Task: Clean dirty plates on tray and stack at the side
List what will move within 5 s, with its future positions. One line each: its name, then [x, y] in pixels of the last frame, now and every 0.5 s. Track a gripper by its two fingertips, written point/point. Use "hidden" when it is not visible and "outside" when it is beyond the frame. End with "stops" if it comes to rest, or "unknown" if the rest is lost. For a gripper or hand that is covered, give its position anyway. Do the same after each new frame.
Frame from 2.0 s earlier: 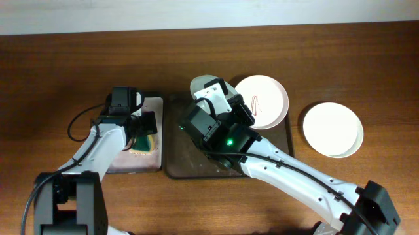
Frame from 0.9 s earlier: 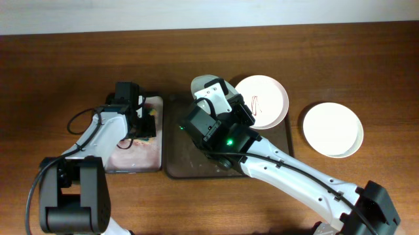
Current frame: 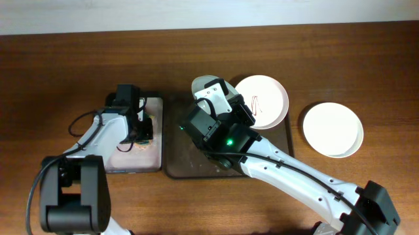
green and yellow sponge: [143, 132] [141, 136] [141, 136] [141, 136] [142, 136] [142, 136] [142, 136] [143, 136] [142, 136] [142, 136] [139, 124]
pale green plate: [215, 95] [217, 95] [246, 84] [307, 93] [302, 106] [236, 124] [220, 130] [219, 127] [219, 129] stops
robot's left gripper: [142, 136]/[142, 136] [129, 134]/[152, 131] [129, 134]/[152, 131] [129, 134]/[153, 131] [129, 134]/[153, 131] [139, 131]/[146, 130] [140, 128]/[144, 127] [140, 133]/[150, 132] [134, 131]/[146, 130] [141, 134]/[146, 133] [141, 122]/[141, 122]
robot's right gripper: [241, 97]/[241, 97] [242, 96]/[242, 96] [277, 93]/[277, 93] [346, 112]/[346, 112] [327, 114]/[327, 114] [264, 119]/[264, 119] [247, 123]/[248, 123] [246, 120]/[246, 120] [246, 124]/[246, 124] stops

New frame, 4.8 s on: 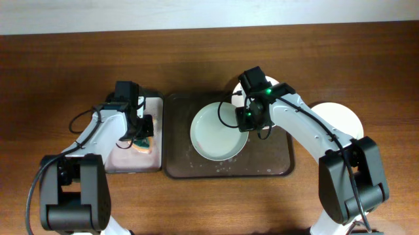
green and yellow sponge: [142, 136] [135, 111] [130, 106] [137, 110] [153, 122] [183, 129] [204, 146] [196, 142] [183, 134] [161, 132] [143, 134]
pale green plate: [219, 131] [219, 131] [219, 131] [218, 135] [217, 142] stops
robot's left gripper: [144, 133]/[144, 133] [130, 112]/[130, 112] [131, 111]/[131, 111] [130, 111]/[130, 111] [150, 123]/[150, 123] [186, 126]/[186, 126] [207, 148]/[207, 148] [193, 143]/[193, 143] [180, 126]/[180, 126] [148, 129]/[148, 129] [142, 133]/[142, 133]
robot's right gripper: [246, 124]/[246, 124] [246, 124]/[246, 124] [246, 124]/[246, 124] [246, 124]/[246, 124] [244, 138]/[244, 138] [241, 140]/[241, 140] [241, 140]/[241, 140] [240, 142]/[240, 142] [241, 143]/[241, 143] [242, 143]/[242, 143] [244, 133]/[244, 133]

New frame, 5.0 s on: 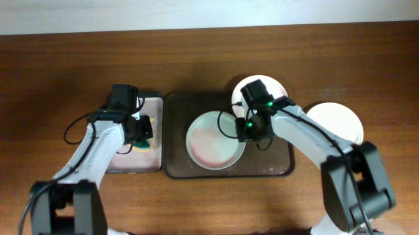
pale green plate: [215, 140] [227, 121] [218, 103] [224, 96] [252, 93] [310, 104] [336, 123] [333, 129] stops
pinkish white plate: [260, 102] [260, 102] [260, 102] [260, 102] [260, 102] [260, 102] [260, 102] [260, 102] [258, 104] [238, 114] [226, 119]
robot's right gripper: [244, 133]/[244, 133] [251, 112]/[251, 111] [239, 103]/[239, 103] [241, 99]/[241, 99] [274, 102]/[275, 102] [350, 119]/[350, 119] [353, 130]/[364, 141] [293, 109]/[304, 114] [277, 123]/[284, 126] [244, 136]/[250, 138] [248, 112]/[258, 112]

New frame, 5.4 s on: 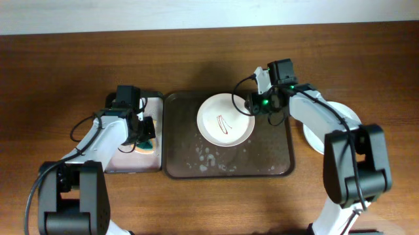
green and yellow sponge: [145, 136] [145, 136] [145, 136] [144, 132] [136, 112] [122, 94] [122, 87] [125, 89] [137, 107] [157, 125] [185, 127]
pinkish white plate: [226, 119] [224, 124] [222, 126] [222, 128] stops
robot's left gripper: [145, 135]/[145, 135] [145, 135]/[145, 135] [145, 135]/[145, 135] [145, 135]/[145, 135] [134, 113]/[134, 113] [121, 102]/[121, 102] [119, 94]/[119, 94] [119, 94]/[119, 94] [136, 123]/[136, 123] [161, 113]/[161, 113] [209, 113]/[209, 113]
robot's right gripper: [245, 106]/[254, 105] [250, 123]/[250, 123] [248, 127]/[248, 127] [247, 130]/[247, 130] stops

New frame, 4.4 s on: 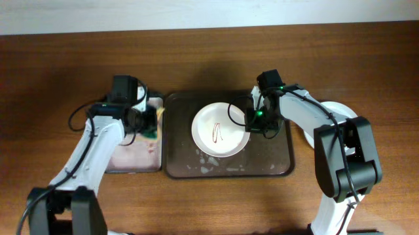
green and yellow sponge: [151, 124] [179, 126] [207, 129] [212, 127] [211, 115] [213, 125] [196, 119] [159, 112] [141, 133] [142, 135] [142, 137]
pinkish white plate: [221, 129] [220, 130] [220, 131] [218, 133] [217, 133] [218, 133] [219, 133] [225, 132] [242, 116] [239, 105] [242, 94]
robot's left gripper: [151, 123]/[151, 123] [202, 111]/[202, 111] [224, 126]/[224, 126] [207, 132]/[207, 132] [211, 113]/[211, 113] [213, 127]/[213, 127] [195, 115]/[195, 115] [158, 110]/[158, 110] [141, 132]/[141, 132] [136, 140]/[148, 137] [142, 139]/[142, 138]
robot's right gripper: [247, 130]/[247, 130] [247, 130]/[247, 131] [247, 131]/[247, 131] [244, 133]/[244, 133] [244, 133]/[245, 133] [245, 133]/[245, 133] [245, 131]/[246, 131] [252, 130]/[252, 130] [269, 109]/[269, 109] [257, 101]/[257, 101] [260, 97]/[260, 97]

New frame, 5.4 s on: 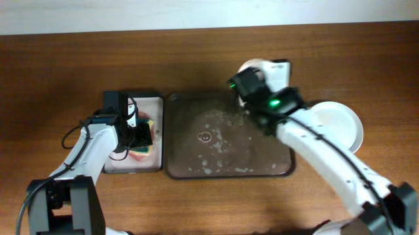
green and yellow sponge: [141, 137] [140, 137] [142, 139] [143, 141] [143, 142] [143, 137] [143, 130] stops
pinkish white plate: [259, 82] [306, 98] [318, 112] [331, 126] [333, 129] stops
robot's left gripper: [132, 143]/[150, 139] [140, 146]/[144, 145] [141, 144]/[141, 144] [133, 146]/[153, 142] [130, 134]/[151, 130] [141, 127]/[143, 127] [131, 121]/[149, 118] [124, 151]/[155, 145] [108, 156]/[143, 150] [100, 167]/[138, 164] [100, 167]/[138, 164]
robot's right gripper: [289, 94]/[289, 94] [337, 110]/[338, 110] [367, 141]/[367, 141] [356, 131]/[364, 139] [321, 115]/[330, 121] [312, 115]/[321, 119] [309, 114]/[320, 119] [271, 127]/[299, 126] [288, 130]/[321, 128] [304, 149]/[342, 146] [304, 150]/[342, 146]

